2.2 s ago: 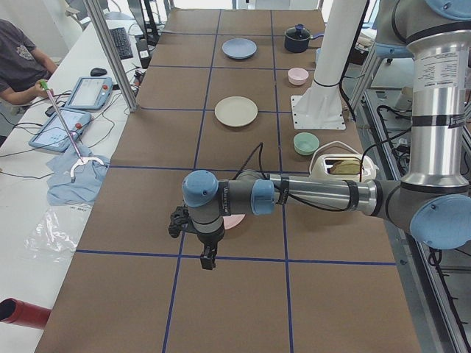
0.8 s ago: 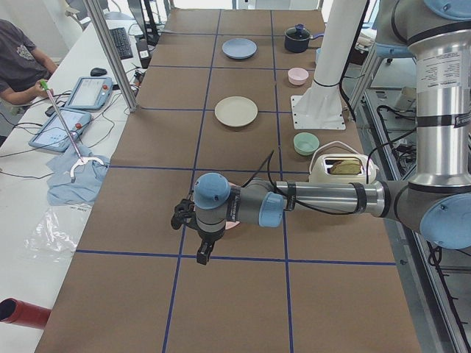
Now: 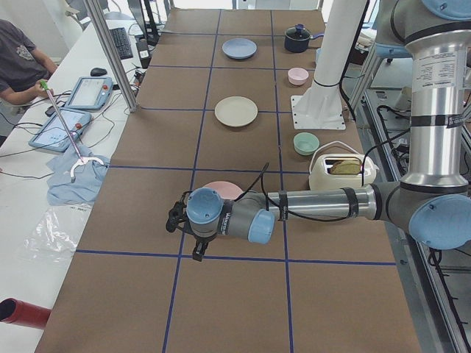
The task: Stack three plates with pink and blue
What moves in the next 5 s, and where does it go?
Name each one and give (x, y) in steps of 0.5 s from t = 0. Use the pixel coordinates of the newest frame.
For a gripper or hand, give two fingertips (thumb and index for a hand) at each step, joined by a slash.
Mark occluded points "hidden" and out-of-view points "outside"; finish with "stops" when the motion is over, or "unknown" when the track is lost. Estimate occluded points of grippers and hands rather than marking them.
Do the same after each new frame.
pink plate: (220, 206) (220, 206) (220, 206) (220, 206) (220, 206) (220, 206) (220, 206) (220, 202) (221, 193) (222, 184) (220, 171)
robot's left gripper: (201, 253)/(210, 227) (197, 237)/(206, 213) (204, 230)/(208, 206) (213, 229)/(214, 208) (215, 232)/(217, 215) (217, 232)/(219, 222) (218, 234)/(219, 226) (221, 233)/(221, 231) (224, 223)/(225, 222) (222, 214)/(222, 212) (214, 188)/(215, 187)
robot's right gripper: (245, 0)/outside (244, 2)/outside (244, 3)/outside (243, 3)/outside (243, 6)/(243, 1) (243, 11)/(242, 6) (244, 14)/(243, 9) (245, 17)/(244, 12) (244, 20)/(243, 15) (243, 24)/(240, 19) (240, 30)/(237, 25)

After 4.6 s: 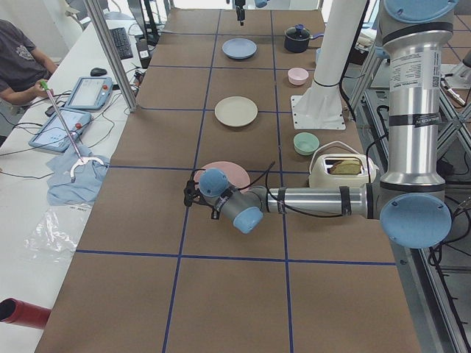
pink plate: (222, 181) (219, 167) (216, 154) (215, 140) (219, 126) (224, 113) (228, 102) (232, 99) (233, 105) (234, 110) (235, 110)
blue plate: (239, 49) (239, 49) (239, 49) (239, 49) (239, 49) (239, 49) (239, 47) (238, 45) (235, 42) (233, 38) (228, 51)
robot's left gripper: (218, 207)/(218, 206) (214, 182)/(214, 181) (213, 172)/(213, 171) (213, 169)/(213, 167) (220, 149)/(219, 148) (224, 133)/(224, 132) (227, 123)/(227, 122) (239, 113)/(239, 112) (239, 117)/(239, 116) (239, 122)/(239, 121) (239, 121)/(236, 107)
robot's right gripper: (242, 25)/(239, 20) (239, 32)/(236, 27) (238, 37)/(236, 32) (239, 40)/(238, 37) (240, 41)/(239, 38) (239, 41)/(239, 39) (239, 40)/(239, 40) (236, 34)/(236, 34) (234, 32)/(234, 32) (232, 30)/(232, 30) (228, 30)/(228, 30)

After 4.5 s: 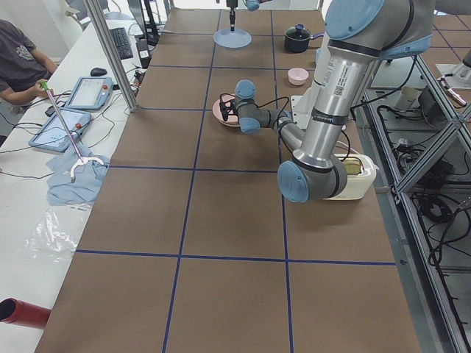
blue plate: (233, 38) (228, 51) (224, 65) (219, 78) (227, 91) (233, 101) (235, 105) (236, 108) stops
robot's left gripper: (239, 122)/(239, 120) (239, 121)/(236, 107) (227, 124)/(225, 107) (208, 145)/(211, 128) (199, 158)/(205, 141) (198, 165)/(205, 148) (198, 171)/(205, 154) (196, 180)/(205, 162) (186, 213)/(200, 195) (182, 257)/(199, 237) (182, 263)/(200, 242)
robot's right gripper: (232, 30)/(232, 30) (228, 30)/(228, 30) (221, 39)/(221, 39) (223, 66)/(223, 66) (231, 84)/(231, 84) (235, 90)/(235, 89) (236, 91)/(236, 89) (230, 73)/(235, 68) (225, 53)/(227, 47) (224, 33)/(223, 25) (227, 13)/(224, 6)

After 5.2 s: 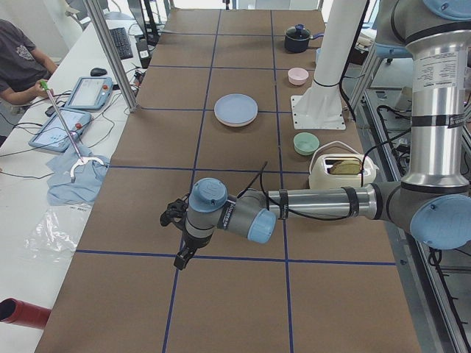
reacher stick with green handle: (67, 131) (67, 131) (67, 131) (62, 133) (57, 135) (53, 135) (50, 134) (47, 133) (50, 134) stops
human hand on the left: (44, 84)/(51, 93) (44, 84)/(51, 93) (44, 84)/(50, 93) (41, 86)/(46, 94) (37, 88)/(41, 95) stops
robot's left gripper: (183, 265)/(200, 243) (191, 275)/(206, 251) (202, 268)/(214, 242) (206, 263)/(216, 237) stops
robot's right gripper: (228, 9)/(224, 3) (236, 10)/(233, 4) (237, 5)/outside (239, 2)/outside stops

